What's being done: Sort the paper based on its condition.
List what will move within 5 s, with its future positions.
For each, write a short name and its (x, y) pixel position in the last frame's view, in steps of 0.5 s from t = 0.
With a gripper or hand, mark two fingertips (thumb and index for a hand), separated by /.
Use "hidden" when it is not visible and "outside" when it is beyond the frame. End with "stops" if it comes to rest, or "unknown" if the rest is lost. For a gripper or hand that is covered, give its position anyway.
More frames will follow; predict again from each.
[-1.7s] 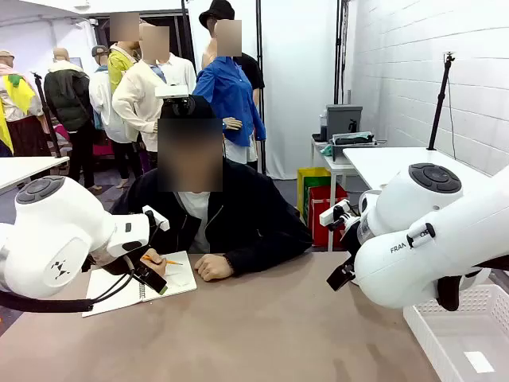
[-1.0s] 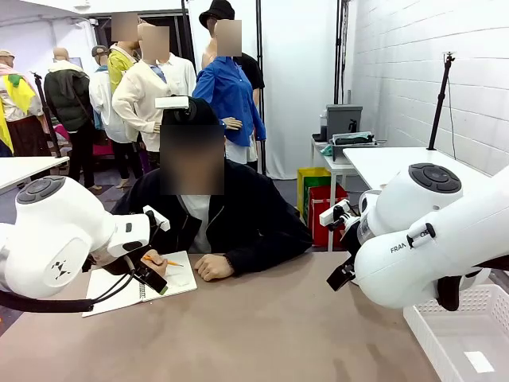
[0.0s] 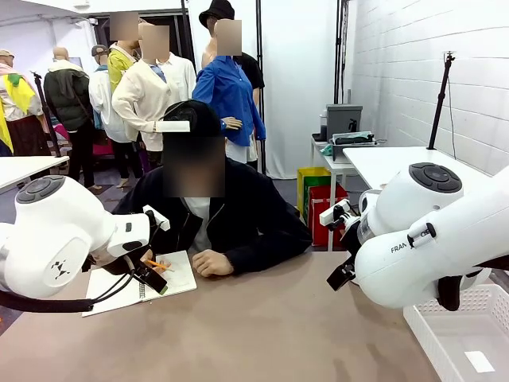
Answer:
orange pencil: (159, 266) (163, 261) (167, 256) (168, 255) (168, 255) (167, 256) (166, 256) (165, 256) (164, 256) (163, 256) (160, 256)
hand on the left: (163, 263)/(169, 267) (168, 262)/(174, 267) (174, 260)/(179, 268) (175, 259)/(180, 269) (175, 259)/(180, 269) (174, 260)/(179, 269) (173, 260)/(178, 270) (173, 260)/(177, 270) (172, 260)/(176, 270) (169, 261)/(173, 271) (166, 261)/(170, 271)
hand on the right: (196, 258)/(194, 267) (193, 260)/(190, 270) (190, 262)/(185, 273) stops
robot's left gripper: (169, 293)/(145, 277) (167, 292)/(143, 275) (175, 254)/(149, 241) (160, 209)/(134, 201) (134, 182)/(107, 174) (128, 178)/(99, 169) (115, 168)/(86, 157) (87, 167)/(58, 156) (83, 163)/(54, 152) stops
robot's right gripper: (360, 269)/(334, 288) (336, 279)/(308, 297) (305, 259)/(274, 277) (292, 207)/(260, 222) (302, 165)/(268, 176) (303, 158)/(269, 169) (306, 151)/(271, 160) (318, 142)/(284, 150) (330, 142)/(297, 153) stops

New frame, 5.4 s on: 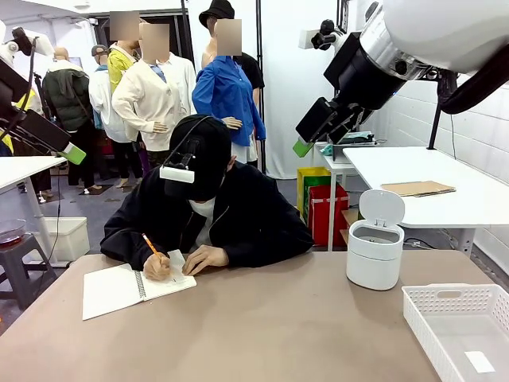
white spiral notebook: (140, 283) (140, 283) (140, 283) (140, 283) (140, 283) (140, 283) (140, 283) (140, 283) (150, 281) (160, 279) (162, 279)
orange pencil: (159, 257) (158, 257) (157, 257) (157, 257) (155, 257) (156, 258) (155, 258) (154, 258) (147, 269) (141, 281) (140, 283)
white sheet of paper: (165, 275) (165, 275) (165, 275) (165, 275) (165, 275) (165, 275) (165, 275) (165, 275) (174, 277) (182, 279) (183, 275)
hand on the left: (165, 262)/(170, 271) (165, 262)/(169, 271) (165, 262)/(169, 271) (164, 262)/(168, 272) (162, 263)/(166, 273) (162, 263)/(166, 273) (162, 263)/(166, 274) (162, 263)/(166, 273) (153, 268)/(152, 282) (143, 273)/(137, 292) (153, 272)/(145, 291)
hand on the right: (189, 263)/(185, 274) (189, 263)/(185, 274) (189, 263)/(185, 274) (189, 263)/(185, 274) (189, 263)/(185, 274) (189, 263)/(185, 274) (189, 263)/(185, 274) (189, 263)/(185, 274) (178, 273)/(175, 288) (166, 284)/(165, 302) (170, 272)/(166, 283)

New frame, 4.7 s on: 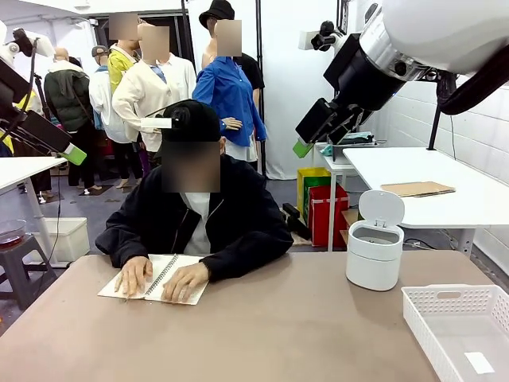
white sheet of paper: (184, 279) (183, 272) (186, 269) (193, 257) (199, 249) (200, 254) (199, 246) (197, 237) (204, 230) (244, 245) (286, 284)
hand on the left: (150, 273)/(142, 290) (154, 271)/(147, 292) (156, 277)/(147, 292) (156, 277)/(147, 292) (155, 276)/(147, 291) (156, 267)/(148, 285) (168, 251)/(168, 274) (179, 235)/(188, 263) (188, 223)/(206, 250) (182, 222)/(207, 237) (174, 223)/(195, 231)
hand on the right: (164, 286)/(164, 299) (173, 263)/(168, 271) (189, 269)/(192, 291) (202, 257)/(205, 272) (212, 249)/(211, 258) (208, 257)/(194, 264) (198, 242)/(188, 251) (187, 228)/(181, 237) (188, 217)/(187, 227) (223, 231)/(226, 240) (242, 262)/(245, 273)

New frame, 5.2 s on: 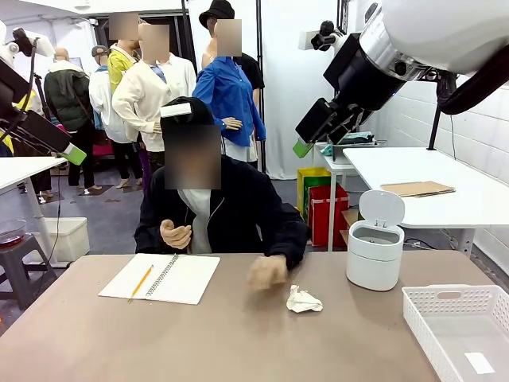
white spiral notebook: (162, 279) (162, 279) (162, 279) (154, 280) (142, 283) stops
orange pencil: (141, 283) (141, 283) (141, 283) (143, 276) (167, 260) stops
hand on the left: (170, 224)/(190, 228) (158, 232)/(165, 240) (143, 255)/(130, 266) (147, 274)/(148, 285) (170, 260)/(181, 274) (177, 264)/(181, 275) (181, 266)/(185, 275) (179, 265)/(184, 275) stops
hand on the right: (250, 275)/(252, 286) (225, 275)/(224, 286) (204, 275)/(202, 286) (202, 268)/(197, 281) (188, 264)/(184, 275) stops
robot's right gripper: (331, 142)/(298, 153) (331, 142)/(298, 153) (331, 143)/(298, 153) (334, 180)/(297, 182) (339, 226)/(304, 229) (337, 259)/(311, 268) (327, 269)/(302, 282) (330, 270)/(306, 282) (322, 281)/(302, 295) (313, 290)/(295, 306) (310, 296)/(293, 313)

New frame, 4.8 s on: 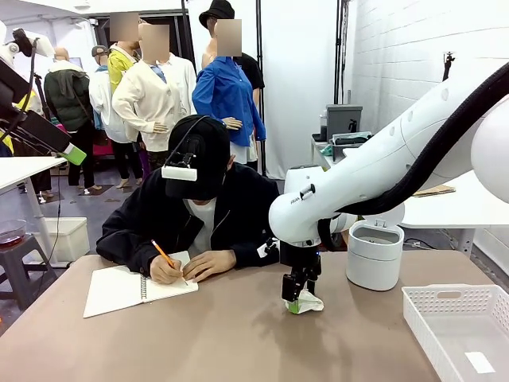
orange pencil: (169, 263) (167, 263) (167, 263) (167, 263) (166, 263) (164, 263) (159, 263) stops
white sheet of paper: (303, 300) (303, 300) (304, 300) (305, 294) (313, 262) (351, 217) (374, 214) (382, 219) (380, 225) (378, 229) (375, 237)
hand on the left: (177, 265)/(182, 275) (175, 265)/(179, 276) (174, 266)/(178, 276) (174, 266)/(178, 276) (174, 266)/(178, 276) (171, 266)/(175, 276) (165, 266)/(169, 277) stops
robot's right gripper: (311, 296)/(294, 313) (309, 296)/(293, 313) (308, 297)/(294, 311) (303, 303)/(297, 308) (307, 272)/(306, 272) (346, 221)/(345, 222) (376, 213)/(375, 213) (379, 221)/(378, 222) (372, 230)/(372, 231) (375, 228)/(368, 234) (383, 222)/(368, 239)

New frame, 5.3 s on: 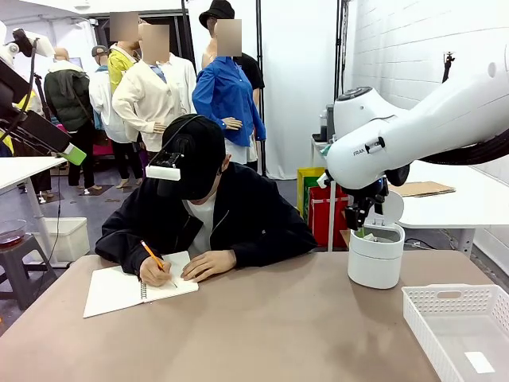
white spiral notebook: (142, 283) (142, 283) (142, 283) (142, 283) (142, 283) (142, 283) (149, 282) (159, 280) stops
orange pencil: (158, 264) (158, 264) (157, 264) (156, 264) (155, 264) (143, 272) (131, 283) (138, 283) stops
hand on the left: (167, 267)/(170, 277) (166, 267)/(169, 277) (165, 267)/(167, 277) (164, 267)/(166, 277) (162, 268)/(165, 278) (148, 272)/(148, 284) (133, 277)/(128, 293) (148, 274)/(140, 290) (157, 274)/(151, 288) stops
hand on the right: (186, 267)/(181, 277) (186, 267)/(181, 277) (186, 267)/(181, 277) (186, 267)/(181, 277) (186, 267)/(181, 277) (186, 267)/(181, 276) (182, 270)/(177, 281) (171, 276)/(168, 290) (166, 262)/(160, 271) (183, 253)/(179, 261) (197, 257)/(196, 267)
robot's right gripper: (381, 216)/(363, 236) (346, 222)/(323, 240) (314, 223)/(289, 242) (314, 223)/(290, 242) (313, 222)/(289, 241) (286, 194)/(257, 212) (288, 152)/(258, 166) (302, 138)/(273, 146) stops

